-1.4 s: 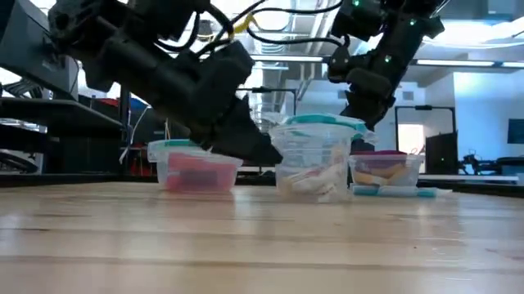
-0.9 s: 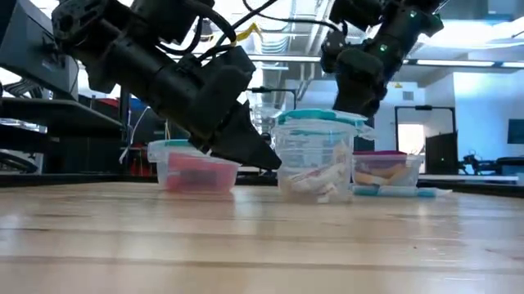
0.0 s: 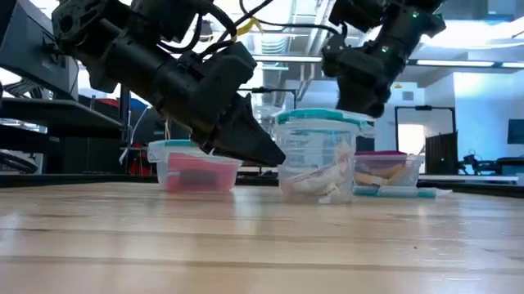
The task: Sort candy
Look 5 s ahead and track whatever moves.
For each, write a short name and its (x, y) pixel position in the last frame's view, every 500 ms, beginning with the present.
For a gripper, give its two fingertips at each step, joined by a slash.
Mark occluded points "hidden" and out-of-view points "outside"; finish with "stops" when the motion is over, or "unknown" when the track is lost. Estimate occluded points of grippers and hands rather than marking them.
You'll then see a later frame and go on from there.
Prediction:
tall clear container of white candy: (316, 163) (316, 162) (317, 162) (313, 162) (300, 162) (302, 162) (312, 162) (322, 162) stops
teal-rimmed lid of tall container: (318, 118) (317, 118) (316, 118) (313, 118) (301, 118) (303, 119) (313, 120) (323, 121) stops
left gripper: (284, 158)/(274, 165) (258, 130)/(232, 131) (232, 101)/(189, 96) (230, 105)/(181, 95) (251, 124)/(212, 119) (257, 133)/(242, 135) (259, 124)/(246, 127) (261, 116)/(250, 119) (268, 101)/(251, 104) (278, 93)/(245, 94) (288, 84)/(240, 84)
right gripper: (339, 121)/(352, 125) (314, 116)/(344, 121) (288, 111)/(335, 116) (279, 114)/(334, 118) (273, 114)/(332, 121) (274, 113)/(332, 120) (283, 110)/(334, 114) (291, 106)/(337, 109) (319, 116)/(359, 116) (355, 136)/(383, 135) (391, 156)/(408, 154)

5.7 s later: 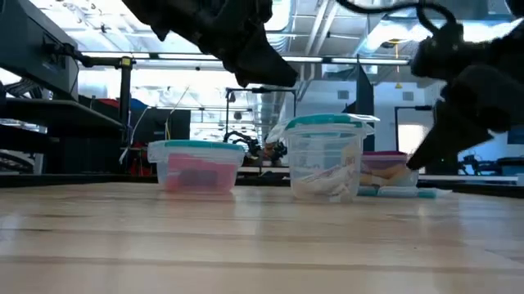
tall clear container of white candy: (324, 163) (321, 163) (314, 162) (308, 162) (309, 163) (309, 163) (307, 163) (303, 163) (302, 163) (306, 163) (311, 163)
teal-rimmed lid of tall container: (325, 122) (320, 121) (312, 120) (307, 122) (310, 127) (310, 128) (308, 128) (305, 127) (303, 127) (307, 127) (311, 127)
left gripper: (296, 82)/(246, 85) (311, 98)/(260, 104) (322, 111)/(270, 118) (332, 116)/(280, 122) (333, 113)/(283, 117) (296, 109)/(264, 108) (259, 114)/(234, 112) (248, 133)/(222, 133) (260, 152)/(250, 148) (283, 142)/(266, 139) (311, 120)/(275, 123)
right gripper: (408, 166)/(419, 164) (376, 161)/(386, 162) (350, 155)/(359, 157) (340, 145)/(350, 149) (349, 143)/(362, 147) (344, 124)/(374, 131) (294, 105)/(348, 118) (272, 122)/(330, 130) (270, 122)/(329, 131) (295, 120)/(353, 127) (337, 116)/(392, 120)

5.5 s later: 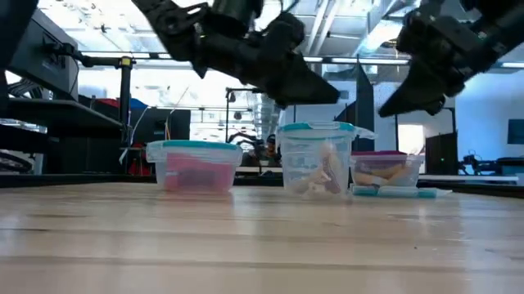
tall clear container of white candy: (316, 163) (316, 163) (319, 163) (319, 163) (322, 162) (326, 162) (329, 162) (336, 162) (338, 162) (339, 162) (344, 161)
teal-rimmed lid of tall container: (316, 127) (316, 127) (320, 128) (320, 128) (323, 127) (326, 126) (330, 124) (337, 125) (339, 125) (340, 125) (344, 123)
left gripper: (338, 98)/(284, 107) (343, 118)/(292, 123) (347, 124)/(298, 129) (348, 124)/(299, 129) (330, 119)/(292, 123) (308, 113)/(284, 115) (285, 107)/(276, 108) (288, 141)/(281, 144) (281, 125)/(277, 127) (291, 139)/(286, 140) (302, 141)/(297, 145)
right gripper: (379, 113)/(431, 114) (372, 120)/(427, 118) (362, 135)/(381, 137) (360, 130)/(375, 128) (349, 120)/(380, 121) (335, 109)/(385, 116) (321, 98)/(389, 111) (310, 118)/(386, 131) (309, 123)/(386, 136) (309, 123)/(387, 136) (312, 121)/(391, 136)

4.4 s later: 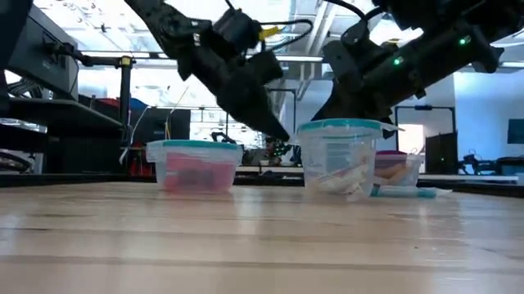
tall clear container of white candy: (338, 162) (343, 161) (349, 159) (346, 160) (343, 161) (341, 161) (340, 161) (343, 160) (348, 158) (335, 161) (311, 159)
teal-rimmed lid of tall container: (340, 125) (343, 123) (348, 120) (346, 121) (343, 123) (342, 123) (341, 122) (343, 120) (346, 117) (336, 119) (314, 118)
left gripper: (289, 139)/(284, 140) (300, 139)/(295, 143) (312, 150)/(305, 153) (318, 138)/(307, 141) (324, 126)/(308, 129) (332, 116)/(303, 121) (342, 107)/(293, 115) (353, 105)/(294, 117) (368, 113)/(309, 127) (377, 116)/(315, 126) (366, 112)/(308, 116)
right gripper: (309, 123)/(386, 136) (311, 122)/(391, 136) (315, 120)/(395, 133) (345, 118)/(427, 126) (374, 116)/(459, 119) (389, 119)/(454, 121) (394, 126)/(424, 130) (397, 131)/(406, 136) (394, 132)/(403, 138) (383, 134)/(392, 140) (362, 133)/(377, 141)

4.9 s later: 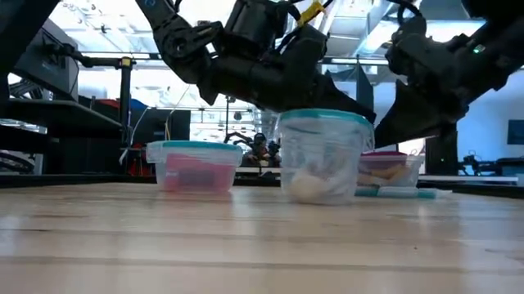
tall clear container of white candy: (322, 159) (268, 159) (214, 158) (212, 158) (264, 163) (284, 165) (300, 164) stops
teal-rimmed lid of tall container: (325, 118) (269, 118) (214, 118) (211, 118) (264, 131) (284, 139) (300, 138) stops
clear container of purple and orange candy: (385, 170) (385, 170) (385, 170) (385, 170) (385, 170) (385, 170) (385, 170) (385, 170) (383, 171) (379, 141) (366, 149)
left gripper: (376, 118)/(315, 123) (328, 89)/(280, 91) (281, 60)/(244, 60) (188, 60)/(156, 56) (174, 78)/(141, 71) (172, 75)/(140, 69) (175, 72)/(143, 69) (180, 82)/(151, 78) (180, 89)/(153, 82) stops
right gripper: (368, 142)/(377, 147) (339, 98)/(377, 116) (311, 53)/(377, 84) (224, 110)/(288, 124) (270, 128)/(285, 133) (294, 125)/(308, 127) (340, 87)/(370, 86) (383, 135)/(393, 133) (393, 171)/(397, 166) (390, 140)/(393, 133) (386, 123)/(399, 116)

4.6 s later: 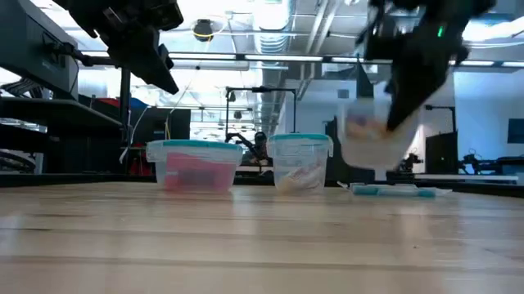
clear container of purple and orange candy: (378, 134) (363, 153) (347, 172) (340, 178) (330, 177) (328, 179) (331, 179) stops
left gripper: (178, 91)/(152, 83) (178, 91)/(152, 83) (178, 91)/(152, 83) (191, 94)/(169, 89) (222, 140)/(234, 131) (226, 170)/(249, 155) (210, 180)/(229, 142) (190, 129)/(199, 85) (168, 99)/(175, 57) (157, 107)/(169, 61) (156, 109)/(168, 63)
right gripper: (389, 131)/(392, 123) (385, 121)/(401, 115) (381, 112)/(409, 106) (414, 80)/(398, 57) (431, 165)/(421, 145) (441, 199)/(431, 182) (443, 188)/(433, 174) (418, 148)/(412, 139) (413, 159)/(409, 149) (423, 189)/(418, 178) (421, 193)/(416, 185)

